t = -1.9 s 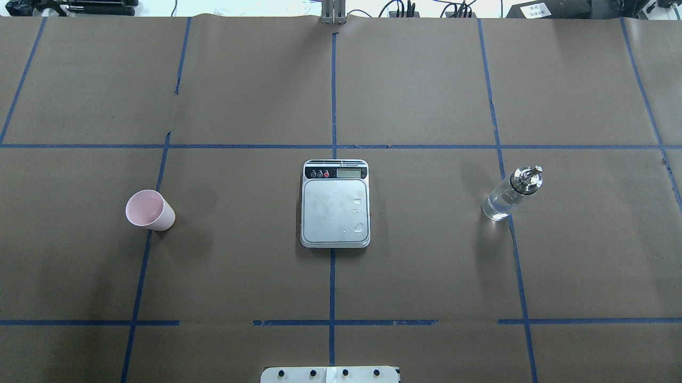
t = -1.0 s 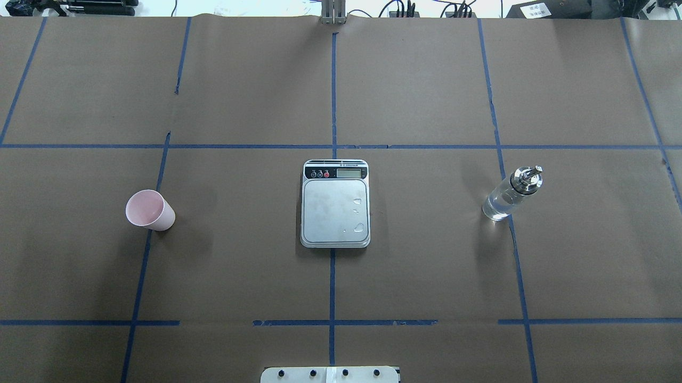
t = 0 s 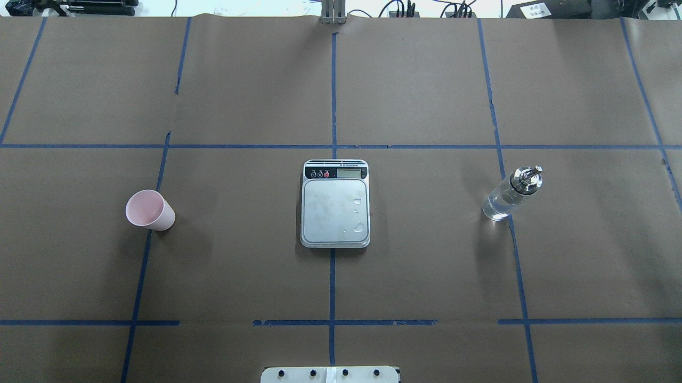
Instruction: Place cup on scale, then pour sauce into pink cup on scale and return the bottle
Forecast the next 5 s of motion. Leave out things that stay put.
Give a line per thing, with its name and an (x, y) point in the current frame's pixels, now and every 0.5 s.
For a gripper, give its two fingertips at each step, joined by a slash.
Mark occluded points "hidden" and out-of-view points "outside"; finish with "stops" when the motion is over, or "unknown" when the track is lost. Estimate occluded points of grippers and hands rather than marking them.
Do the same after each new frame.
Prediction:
pink cup: (150, 210) (150, 210) (150, 210) (150, 210) (150, 210) (152, 210) (168, 204) (250, 198) (325, 199) (332, 200) (334, 202)
robot's left gripper: outside outside/(19, 101) (60, 142)/(96, 149) (104, 184)/(127, 184) (118, 196)/(136, 196) (128, 209)/(144, 209) (142, 208)/(143, 208) (229, 191)/(231, 191) (315, 199)/(316, 199) stops

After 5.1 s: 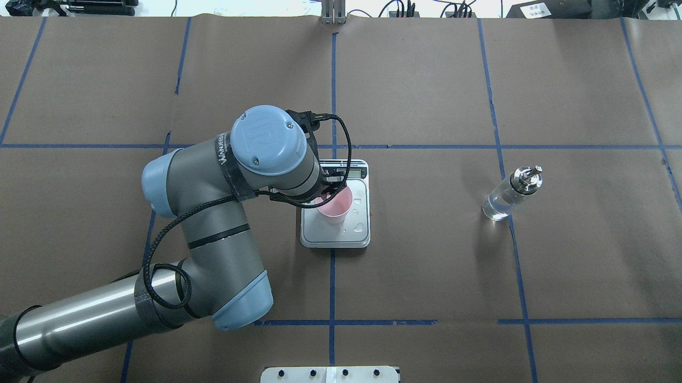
robot's left gripper: (314, 198)/(323, 197) (280, 178)/(325, 176) (168, 123)/(213, 137) outside/(35, 83) outside outside outside stops
robot's right gripper: outside outside outside (615, 127)/(658, 128) (550, 154)/(596, 158) (518, 200)/(566, 200) (500, 221)/(544, 220) (495, 215)/(535, 214) (490, 209)/(530, 207) (493, 201)/(534, 199) (490, 195)/(531, 193)

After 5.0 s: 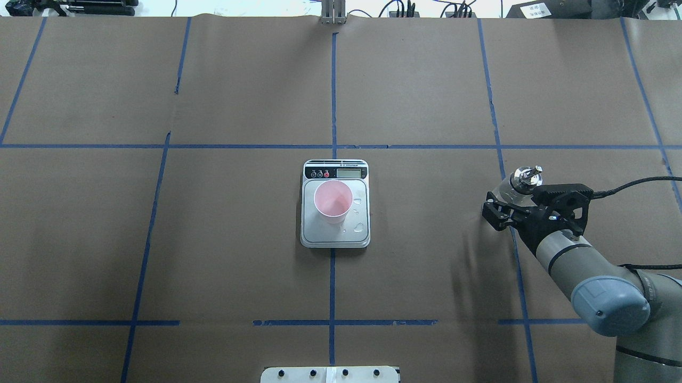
clear glass bottle with metal spout: (511, 194) (511, 194) (511, 194) (509, 188) (504, 176) (498, 164) (467, 142) (443, 144) (419, 147) (416, 151) (410, 151)
robot's right gripper: (490, 195)/(531, 193) (491, 191)/(532, 189) (494, 189)/(535, 187) (498, 185)/(528, 183) (494, 173)/(524, 171) (481, 160)/(511, 156) (451, 138)/(483, 131) (425, 128)/(456, 117) (408, 150)/(434, 133) (406, 157)/(423, 140) (395, 154)/(407, 137)

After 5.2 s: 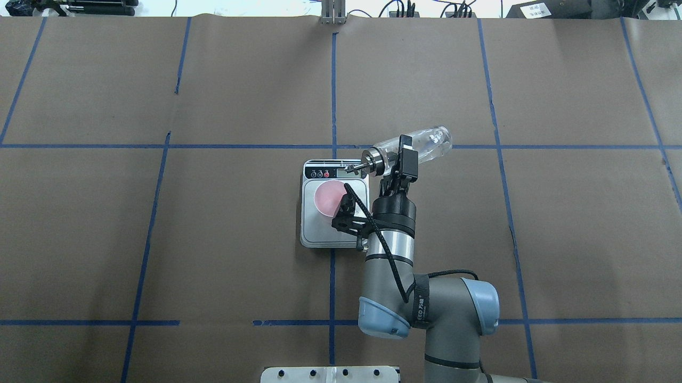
clear glass bottle with metal spout: (406, 150) (407, 147) (408, 145) (408, 144) (408, 144) (408, 144) (409, 143) (406, 145) (394, 150) (379, 159) (393, 169)
robot's right gripper: (395, 153)/(404, 136) (397, 151)/(403, 135) (399, 149)/(400, 133) (400, 148)/(400, 133) (400, 149)/(400, 133) (400, 148)/(400, 133) (400, 148)/(400, 133) (399, 148)/(400, 133) (384, 153)/(398, 136) (363, 155)/(391, 138) (376, 155)/(410, 142)

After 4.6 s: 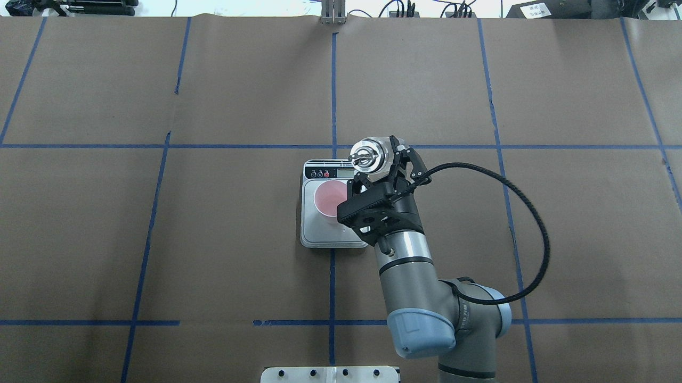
clear glass bottle with metal spout: (377, 160) (395, 170) (434, 180) (479, 176) (498, 182) (505, 187) (506, 190) (506, 192) stops
robot's right gripper: (364, 155)/(393, 138) (377, 156)/(411, 144) (415, 170)/(447, 162) (463, 168)/(493, 164) (484, 177)/(513, 175) (489, 181)/(519, 180) (490, 183)/(519, 182) (491, 184)/(520, 183) (487, 185)/(522, 183) (483, 187)/(525, 185) (485, 209)/(527, 205)

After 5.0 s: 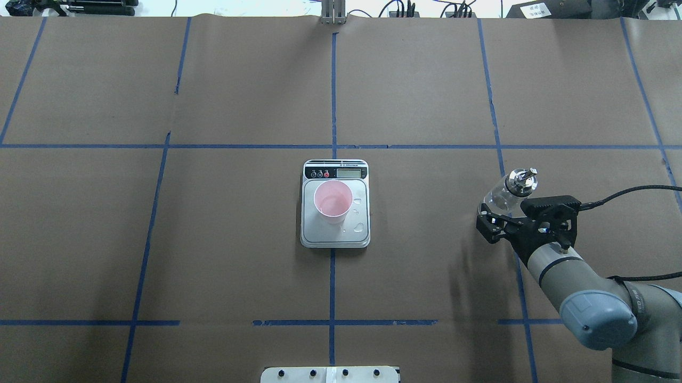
robot's right gripper: (484, 207)/(526, 203) (500, 235)/(542, 228) (531, 233)/(574, 223) (601, 205)/(642, 189) outside outside outside outside outside outside outside

